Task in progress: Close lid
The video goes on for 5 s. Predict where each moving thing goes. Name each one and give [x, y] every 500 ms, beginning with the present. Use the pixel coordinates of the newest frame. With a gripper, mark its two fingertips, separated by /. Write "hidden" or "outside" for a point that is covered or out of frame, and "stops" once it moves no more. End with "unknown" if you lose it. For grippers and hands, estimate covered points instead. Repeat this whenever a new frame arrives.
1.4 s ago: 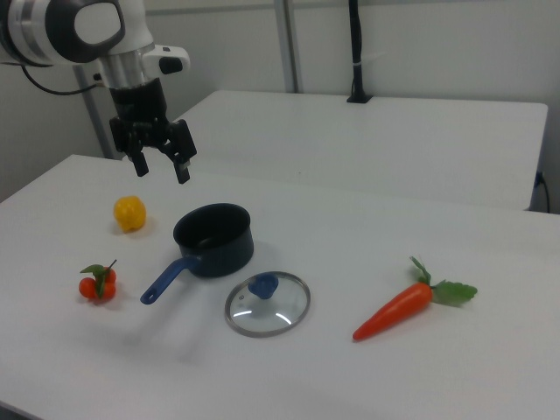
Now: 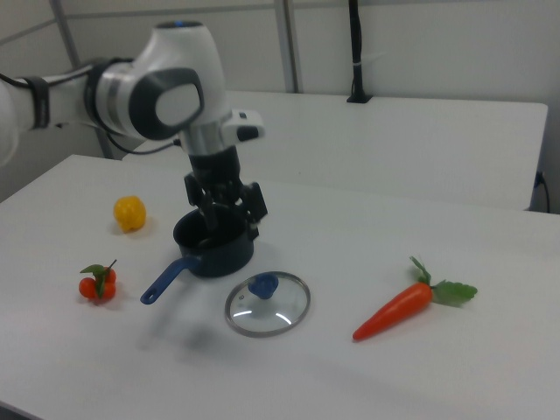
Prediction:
glass lid with blue knob: [268, 303] [268, 303] [268, 303] [269, 301] [269, 263] [252, 239] [226, 223] [214, 218] [212, 220] stops
gripper: [253, 236]/[216, 225] [276, 280]/[240, 269] [283, 292]/[249, 282] [279, 292]/[256, 285] [282, 262]/[258, 255] [248, 207]/[225, 203] [218, 198]/[196, 195] [224, 209]/[202, 206] [219, 212]/[198, 210] stops

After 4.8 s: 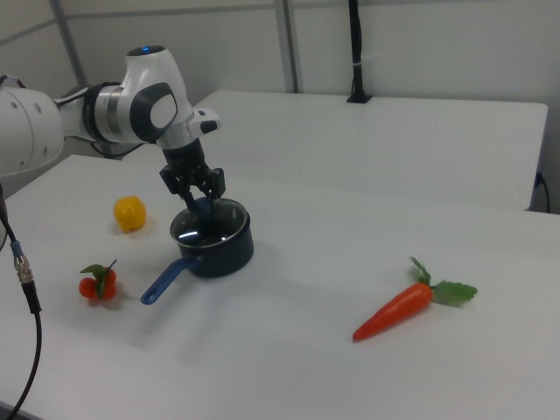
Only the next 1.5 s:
gripper: [217, 210]/[195, 208] [217, 211]/[195, 208] [217, 212]/[196, 210] [221, 199]/[187, 196]

